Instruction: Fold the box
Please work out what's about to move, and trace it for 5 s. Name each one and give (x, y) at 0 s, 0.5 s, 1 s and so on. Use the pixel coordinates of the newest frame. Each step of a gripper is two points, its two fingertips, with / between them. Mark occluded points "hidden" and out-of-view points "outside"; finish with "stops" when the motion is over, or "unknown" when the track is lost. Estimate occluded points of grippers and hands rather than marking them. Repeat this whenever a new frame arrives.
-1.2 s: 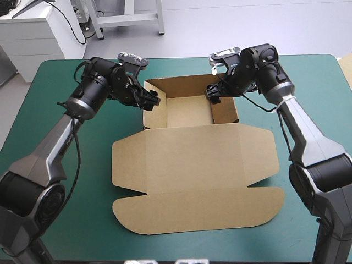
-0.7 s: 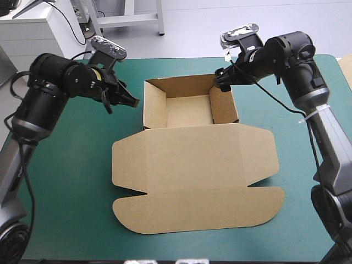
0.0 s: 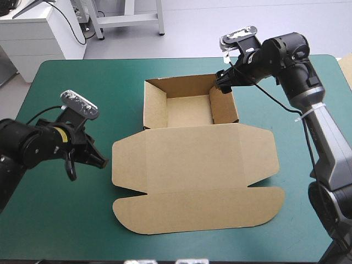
brown cardboard box with open lid: (195, 156) (195, 156) (195, 156) (203, 161) (245, 156) (287, 151) (315, 147) stops
left gripper: (106, 164)/(93, 142) (94, 202)/(82, 177) (81, 218)/(69, 189) (79, 217)/(67, 188) (79, 215)/(66, 186) (79, 213)/(66, 184) (79, 212)/(65, 183) (80, 211)/(66, 181) (80, 209)/(67, 179) (87, 214)/(75, 186) (103, 226)/(92, 202)
right gripper: (218, 86)/(217, 74) (212, 100)/(215, 90) (216, 99)/(221, 92) (212, 97)/(216, 93) outside outside outside outside (287, 73)/(294, 67) (260, 139)/(271, 126) (267, 211)/(278, 190)

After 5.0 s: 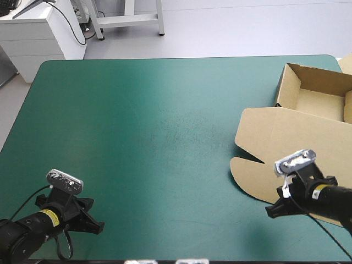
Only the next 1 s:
left gripper: (103, 226)/(92, 202) (104, 231)/(93, 207) (103, 233)/(92, 210)
right gripper: (267, 212)/(278, 190) (275, 246)/(286, 211) (277, 251)/(288, 211)

